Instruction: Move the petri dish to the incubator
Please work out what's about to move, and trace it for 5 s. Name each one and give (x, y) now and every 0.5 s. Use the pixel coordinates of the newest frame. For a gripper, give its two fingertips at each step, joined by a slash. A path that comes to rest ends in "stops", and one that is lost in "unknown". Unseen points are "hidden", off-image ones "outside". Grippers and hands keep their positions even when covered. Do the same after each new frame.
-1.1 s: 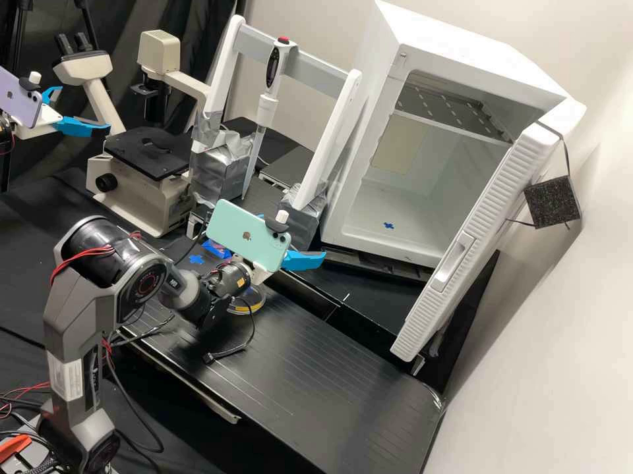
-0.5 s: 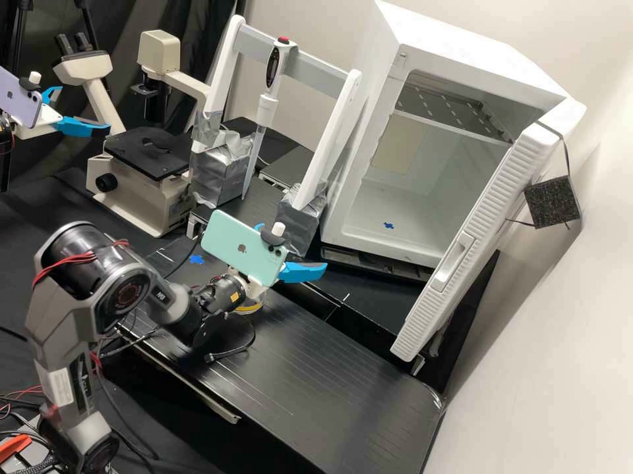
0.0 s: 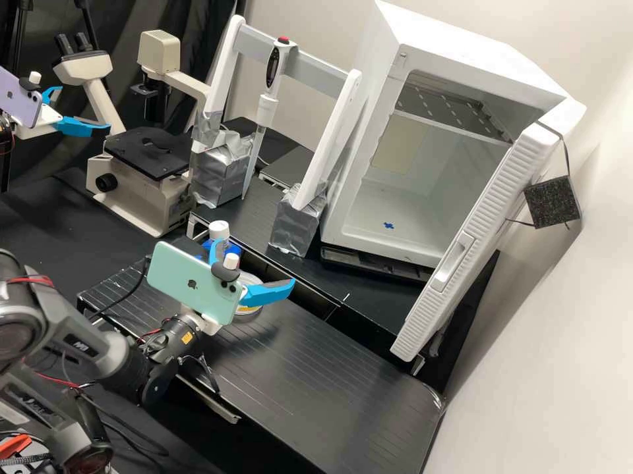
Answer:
clear petri dish: (245, 294) (245, 294) (245, 294) (245, 294) (248, 293) (252, 293) (295, 276) (364, 248) (395, 229) hidden hidden
robot's right gripper: (291, 284)/(219, 243) (284, 294)/(210, 257) (283, 309)/(210, 272) (279, 304)/(221, 275) (279, 303)/(221, 274) (280, 302)/(222, 272) (322, 296)/(269, 257) (392, 263)/(344, 223) (422, 242)/(378, 206) (424, 239)/(382, 205) (427, 241)/(373, 201)

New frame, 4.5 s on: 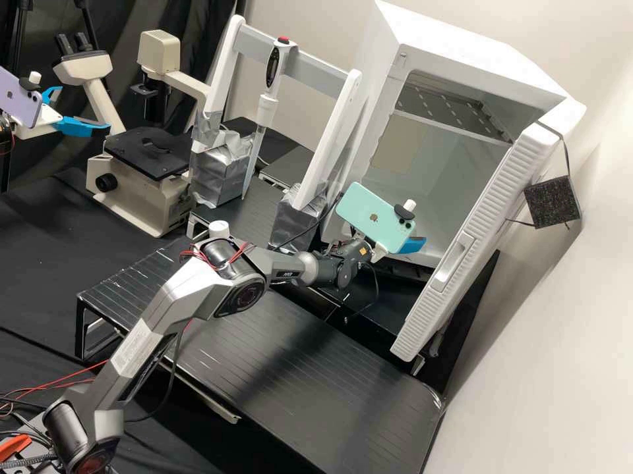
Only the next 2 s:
robot's right gripper: (424, 239)/(382, 205) (427, 241)/(373, 201) (421, 244)/(364, 206) (415, 260)/(355, 217) (366, 303)/(306, 246)

